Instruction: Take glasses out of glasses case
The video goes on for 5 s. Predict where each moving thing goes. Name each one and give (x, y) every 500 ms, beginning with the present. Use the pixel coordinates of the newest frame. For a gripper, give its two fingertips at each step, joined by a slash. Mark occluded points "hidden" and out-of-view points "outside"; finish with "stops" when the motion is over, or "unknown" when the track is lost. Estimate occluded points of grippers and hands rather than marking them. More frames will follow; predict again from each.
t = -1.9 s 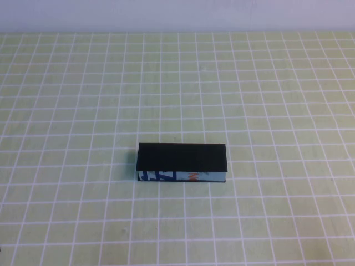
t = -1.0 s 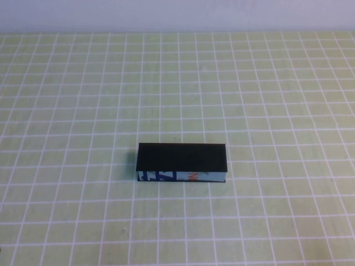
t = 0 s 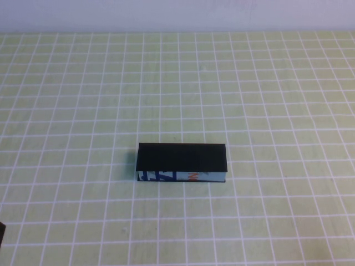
robot's left gripper: outside (28, 225)/(28, 225) (63, 181)/(63, 181) (106, 115)/(106, 115) (135, 114)/(135, 114) (152, 136)/(152, 136) (151, 138)/(151, 138) (150, 140)/(150, 140) stops
robot's right gripper: outside outside outside outside outside outside outside (341, 178)/(341, 178) (213, 175)/(213, 175) (177, 193)/(181, 180) (177, 184)/(179, 167)

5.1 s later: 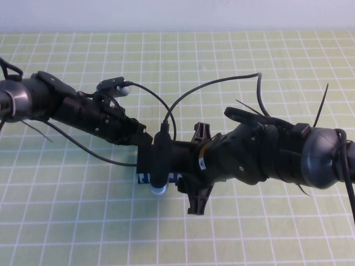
black glasses case with patterned sides: (182, 162) (182, 162) (181, 160) (187, 165) (193, 161) (193, 161) (192, 161) (192, 161) (194, 155) (197, 151) (196, 156)
black-framed tinted glasses: hidden hidden hidden (188, 167) (195, 162) stops
robot's left gripper: (150, 143)/(150, 143) (150, 143)/(150, 143) (151, 142)/(151, 142) (134, 98)/(134, 98) (150, 142)/(150, 142) (156, 146)/(156, 146) (156, 152)/(156, 152) stops
robot's right gripper: (179, 183)/(181, 166) (179, 178)/(181, 164) (179, 165)/(180, 163) (183, 148)/(183, 148) (191, 141)/(191, 140) (191, 140)/(191, 139) (188, 137)/(191, 131) (193, 175)/(193, 175) (197, 160)/(197, 160) (208, 123)/(208, 123) (210, 136)/(211, 136)

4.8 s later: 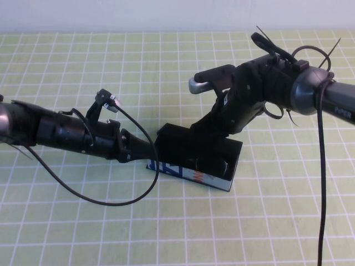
black glasses case with patterned sides: (195, 157) (196, 155) (197, 152) (197, 151) (197, 151) (198, 148) (198, 147) (200, 149) (203, 150) stops
black-framed tinted glasses: (194, 162) (193, 163) (193, 164) (193, 165) (193, 165) (194, 163) (195, 159) (197, 157) (214, 134) (249, 125) (298, 163)
robot's left gripper: (156, 153)/(156, 153) (156, 154)/(156, 154) (157, 149)/(157, 149) (156, 151)/(156, 151) (154, 152)/(154, 152) (154, 152)/(154, 152) (154, 152)/(154, 152) (154, 152)/(154, 152) (152, 132)/(152, 132) (136, 89)/(136, 89) (112, 90)/(112, 90)
robot's right gripper: (214, 135)/(214, 135) (197, 130)/(197, 130) (182, 150)/(187, 145) (190, 161)/(195, 153) (188, 163)/(194, 150) (188, 162)/(194, 149) (191, 164)/(196, 151) (193, 161)/(194, 159) (198, 140)/(199, 139) (273, 91)/(274, 90) (295, 153)/(297, 154)

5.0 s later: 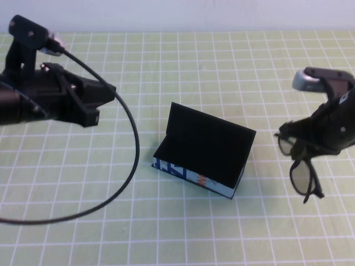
black-framed tinted glasses: (298, 163) (294, 187) (294, 192) stops
robot's left gripper: (112, 90)/(112, 90) (102, 113)/(102, 113) (93, 104)/(93, 104) (86, 94)/(86, 94) (28, 151)/(28, 151) outside outside stops
robot's right gripper: (295, 153)/(297, 154) (287, 179)/(290, 179) (283, 184)/(296, 185) (324, 162)/(335, 162) outside outside outside outside outside outside outside

